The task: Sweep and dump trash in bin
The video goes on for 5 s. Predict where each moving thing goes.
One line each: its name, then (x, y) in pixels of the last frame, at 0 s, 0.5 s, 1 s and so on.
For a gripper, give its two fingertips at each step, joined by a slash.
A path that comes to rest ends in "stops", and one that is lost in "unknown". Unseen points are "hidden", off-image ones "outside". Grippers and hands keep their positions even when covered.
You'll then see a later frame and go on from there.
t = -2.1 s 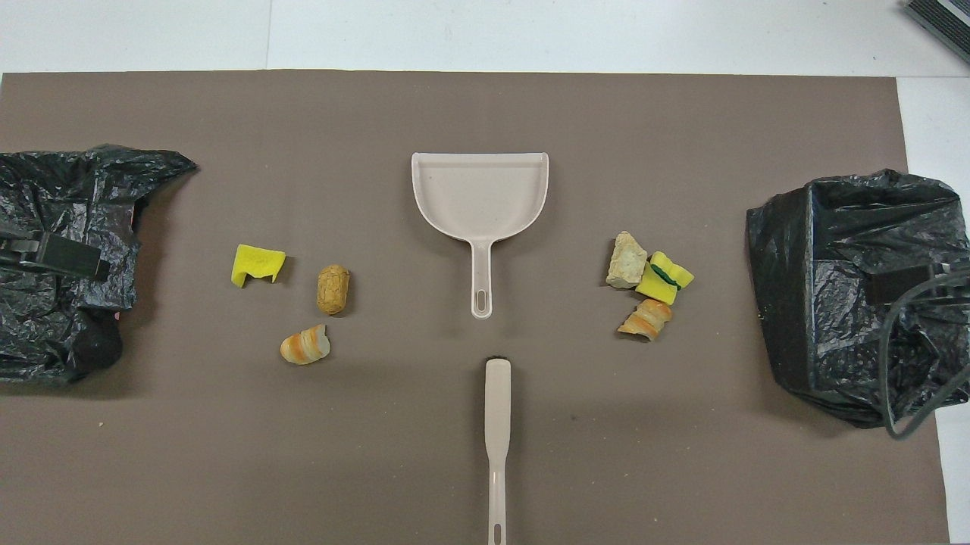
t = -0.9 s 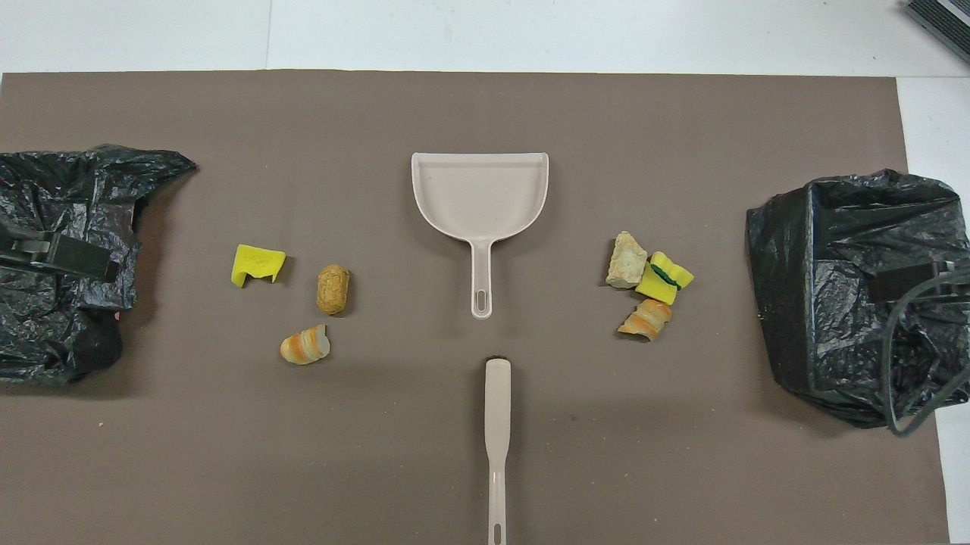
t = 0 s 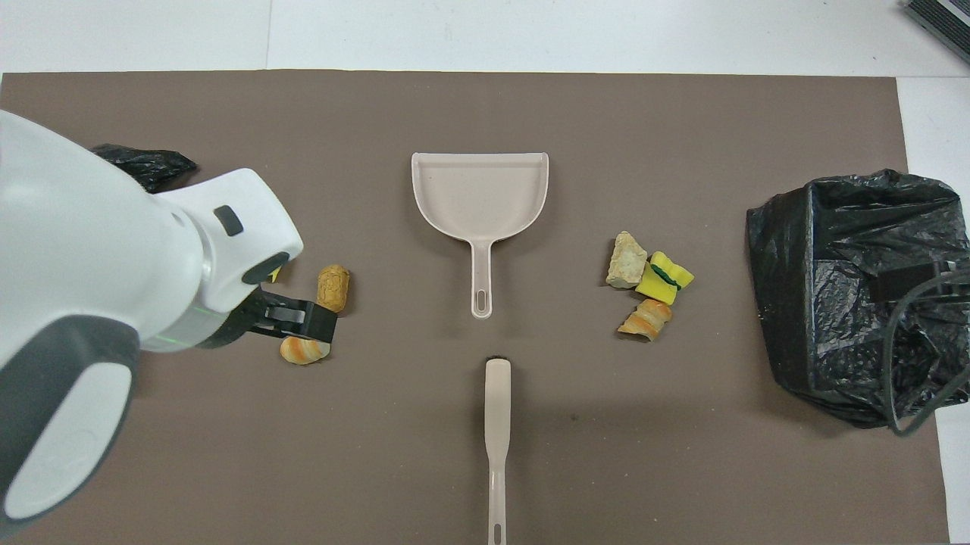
beige hand brush: (497, 444) (497, 444) (497, 444) (497, 444) (497, 444) (498, 444) (497, 442) (455, 408) (380, 349) (321, 311) (220, 284)
robot's left gripper: (311, 325)/(224, 310) (420, 414)/(335, 396) (503, 482)/(427, 465) (515, 495)/(452, 481) (531, 496)/(472, 483) (532, 495)/(475, 484) (503, 486)/(486, 483) (460, 439)/(442, 439) (381, 377)/(363, 379) (280, 329)/(262, 331) (175, 321)/(157, 321)
robot's right gripper: (965, 287)/(877, 289) (967, 288)/(879, 290) (967, 288)/(879, 290) outside/(886, 290) outside/(886, 291) outside/(886, 293) outside/(885, 293) (968, 292)/(882, 294) (876, 287)/(791, 298) (671, 265)/(600, 271) (531, 274)/(471, 266)

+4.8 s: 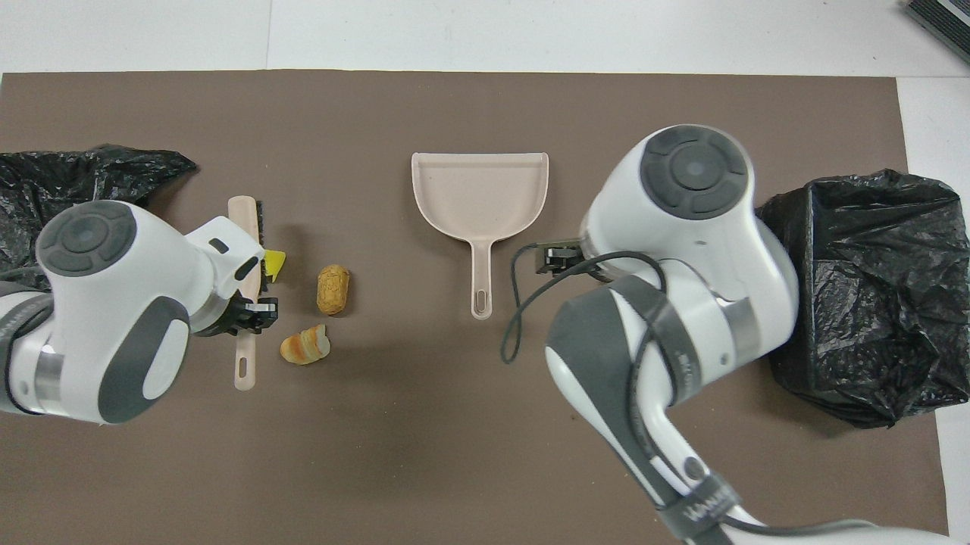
beige dustpan: (480, 204) (480, 204) (480, 204) (485, 204) (479, 208) (495, 239) (489, 280) (449, 317) (433, 327) stops
beige hand brush: (246, 283) (188, 286) (250, 306) (258, 304) (230, 304) (239, 317) (250, 320) (282, 320) (337, 335) (327, 355) (275, 376)
notched yellow sponge piece: (258, 263) (258, 263) (296, 276) (332, 272) (332, 272) (332, 272) (332, 272) (337, 276) (401, 291) (442, 304) (449, 308)
brown nugget: (333, 289) (333, 289) (334, 289) (349, 304) (349, 304) (349, 304) (349, 304) (349, 304) (396, 328) (431, 346) (439, 352)
robot's left gripper: (217, 319)/(199, 320) (185, 328)/(169, 327) (236, 345)/(220, 341) (247, 344)/(231, 340) (229, 347)/(212, 346) (239, 361)/(222, 361) (257, 353)/(240, 352) (291, 358)/(276, 356) (383, 399)/(368, 395) (343, 394)/(327, 393) (263, 412)/(245, 416)
robot's right gripper: (569, 272)/(507, 267) (510, 283)/(453, 276) (505, 279)/(455, 274) (489, 283)/(470, 281) (518, 282)/(498, 286) (600, 303)/(587, 320) (570, 325)/(564, 345) (524, 340)/(518, 359) stops

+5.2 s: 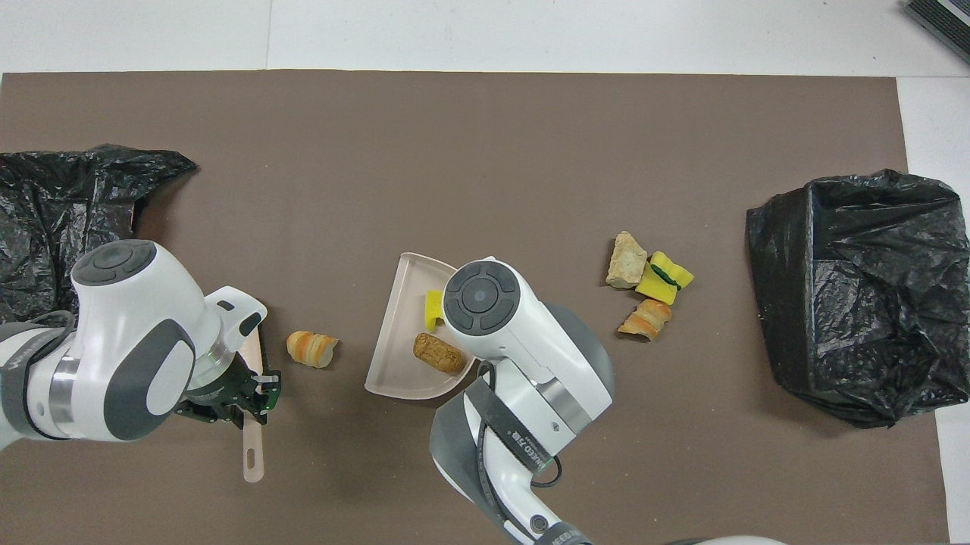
beige dustpan: (430, 330) (430, 332) (431, 331) (467, 310) (613, 280) (839, 274) (949, 297) (957, 305) (945, 297) (953, 298) (968, 313)
beige hand brush: (252, 385) (329, 411) (370, 406) (329, 379) (353, 390) (446, 435) stops
notched yellow sponge piece: (449, 309) (449, 309) (449, 308) (485, 286) (628, 256) (845, 250) (955, 268) (941, 279) (882, 275) (849, 275) (847, 273)
brown nugget: (440, 353) (444, 351) (450, 345) (488, 323) (632, 298) (851, 294) (964, 306) (952, 314) (906, 308) (863, 313) (858, 312)
rounded striped bread piece: (312, 350) (369, 357) (426, 363) (459, 343) (595, 319) (809, 318) (925, 338) (929, 348) (888, 347) (841, 360) (835, 362)
robot's left gripper: (258, 424)/(241, 428) (354, 442)/(337, 445) (395, 450)/(378, 451) (319, 404)/(302, 407) (361, 425)/(344, 427) (459, 473)/(442, 475) (466, 478)/(438, 481) (425, 391)/(369, 409) (338, 284)/(280, 301) (263, 233)/(201, 242) (179, 229)/(110, 232)
robot's right gripper: (522, 344)/(517, 363) (523, 344)/(518, 363) (523, 345)/(518, 364) (541, 331)/(535, 351) (724, 309)/(716, 332) outside outside outside outside outside outside

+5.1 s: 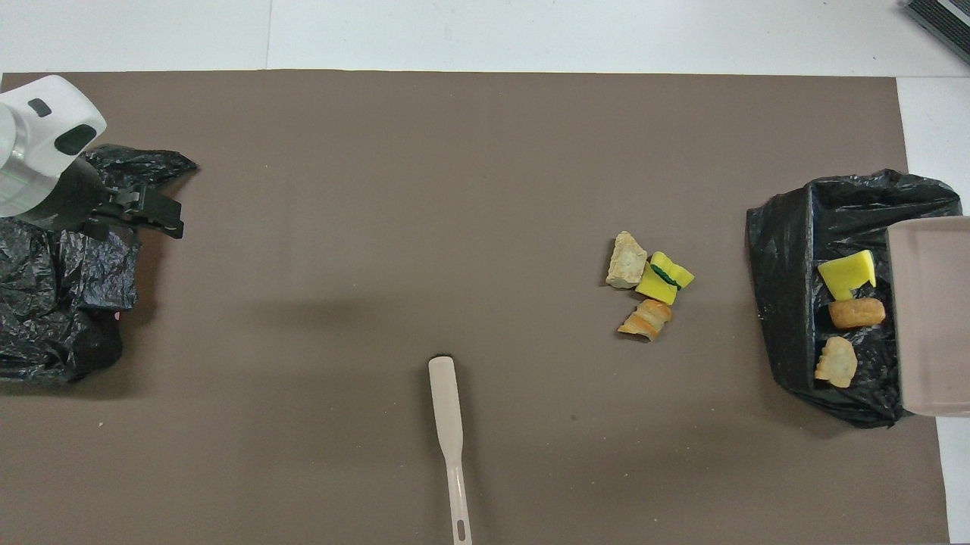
beige dustpan: (968, 315) (788, 298) (599, 262) (473, 219) (452, 216) (441, 221) stops
beige hand brush: (450, 439) (450, 439) (450, 439) (450, 439) (450, 439) (450, 439) (450, 439) (450, 439) (450, 439) (449, 442) (499, 429)
robot's left gripper: (173, 228)/(101, 231) (167, 229)/(93, 231) (168, 229)/(93, 230) (168, 229)/(92, 230) (157, 228)/(74, 225) (133, 236)/(48, 228) (130, 236)/(44, 228) (130, 236)/(44, 228) (129, 235)/(43, 228) (140, 239)/(57, 225) (252, 228)/(179, 210)
robot's right gripper: outside (950, 349)/(933, 376) (670, 373)/(646, 385) (490, 313)/(469, 315) (451, 299)/(431, 300) (472, 299)/(417, 302) (506, 395)/(435, 411) (501, 468)/(439, 491) (485, 477)/(432, 499) (467, 484)/(452, 490) (508, 479)/(492, 485)

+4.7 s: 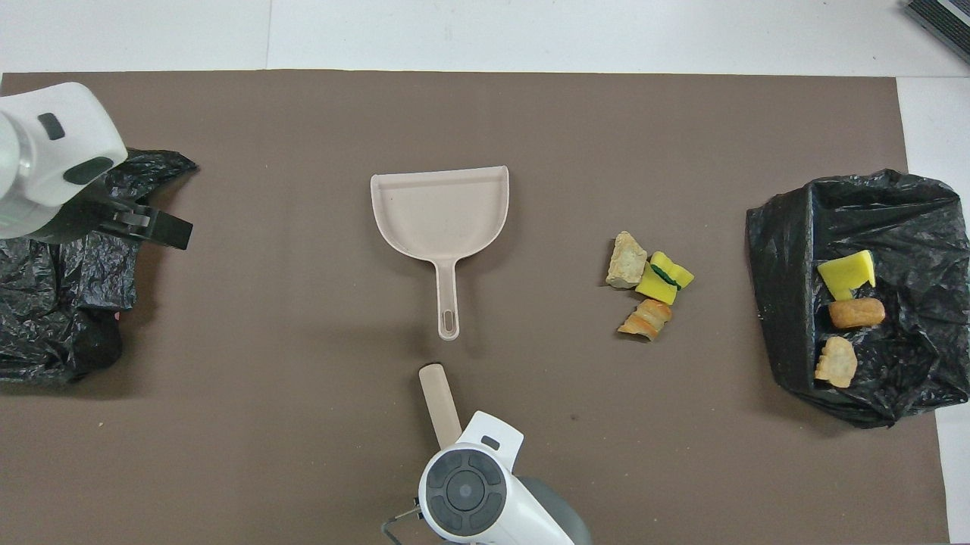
beige dustpan: (441, 221) (441, 221) (441, 221) (441, 221) (443, 220) (420, 210) (397, 203) (397, 231) (429, 265) (462, 286) (472, 292)
beige hand brush: (453, 450) (532, 415) (652, 327) (697, 306) (690, 307) (623, 330) (643, 327) (668, 360) (640, 376) (571, 393) (528, 405)
pale bread chunk: (626, 260) (626, 260) (626, 260) (626, 260) (618, 260) (571, 268) (558, 276) stops
yellow-green sponge wedge: (656, 285) (656, 285) (656, 285) (657, 284) (644, 293) (585, 326) (561, 335) (561, 335) (561, 335) (522, 317) (482, 300)
yellow-green sponge strip: (671, 269) (671, 269) (671, 269) (671, 269) (654, 278) (592, 301) (576, 313) (576, 313) (576, 313) (552, 317) (515, 313)
orange striped bread piece: (646, 318) (646, 318) (646, 318) (646, 318) (637, 329) (609, 365) (608, 372) (608, 372) (603, 370) (553, 372) (511, 372)
robot's left gripper: (178, 237)/(97, 220) (299, 225)/(231, 208) (413, 243)/(353, 233) (477, 292)/(422, 290) (467, 292)/(426, 291) (421, 276)/(402, 275) (344, 261)/(331, 248) (311, 251)/(309, 232) (345, 274)/(346, 256) (382, 303)/(381, 284) (392, 310)/(390, 291)
robot's right gripper: (472, 489)/(456, 495) (555, 464)/(538, 470) (671, 379)/(653, 382) (734, 324)/(717, 329) (721, 339)/(706, 344) (643, 368)/(628, 372) (654, 376)/(636, 376) (684, 408)/(667, 408) (657, 423)/(640, 422) (574, 434)/(558, 432) (518, 453)/(502, 450)

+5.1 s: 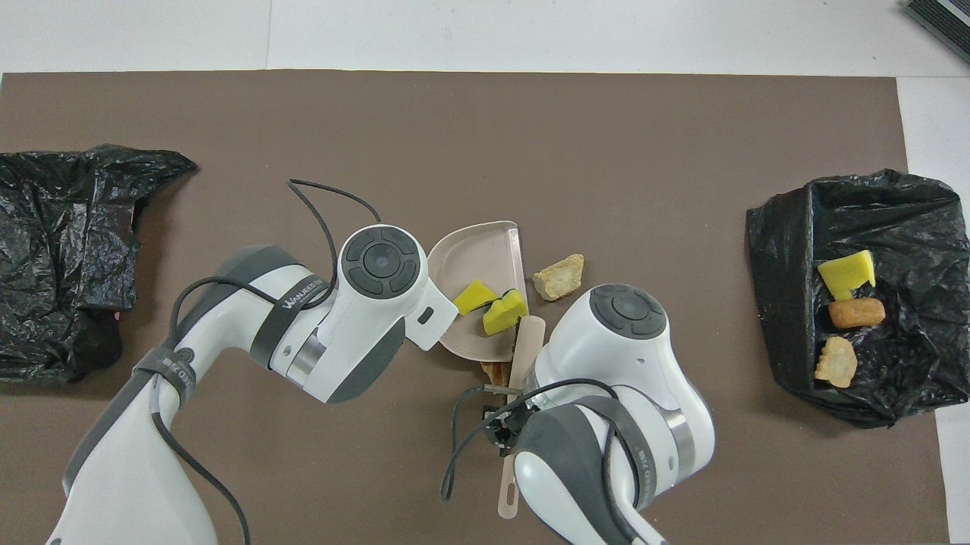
beige dustpan: (473, 292) (467, 285) (461, 279) (466, 283) (471, 283) (477, 290) (475, 295) (473, 291) (464, 259) (400, 223) (288, 210)
beige hand brush: (520, 407) (556, 363) (591, 319) (550, 351) (553, 351) (613, 322) (585, 349) (554, 358) (583, 360) (580, 395) (561, 433)
pale bread chunk: (559, 277) (555, 278) (552, 279) (540, 291) (546, 295) (551, 303) (535, 328) (503, 336) (484, 307) (417, 273) (303, 265)
yellow-green sponge wedge: (473, 297) (467, 289) (461, 282) (458, 284) (460, 286) (461, 291) (456, 289) (452, 274) (441, 240) (379, 200) (271, 185)
yellow-green sponge strip: (505, 312) (498, 302) (491, 292) (484, 294) (485, 296) (484, 303) (479, 308) (474, 306) (457, 273) (393, 235) (280, 223)
robot's left gripper: (390, 310)/(388, 291) (371, 303)/(368, 285) (379, 307)/(375, 289) (390, 312)/(385, 295) (397, 311)/(392, 293) (391, 308)/(389, 290) (389, 310)/(387, 292) (395, 317)/(392, 298) (385, 287)/(382, 269) (307, 239)/(306, 220) (188, 225)/(188, 205)
robot's right gripper: (519, 454)/(502, 451) (633, 390)/(615, 393) (635, 350)/(621, 359) (570, 392)/(556, 398) (565, 402)/(549, 407) (656, 357)/(641, 364) (603, 393)/(590, 398) (558, 405)/(543, 408) (612, 424)/(593, 429) (605, 476)/(585, 480) (584, 499)/(566, 502)

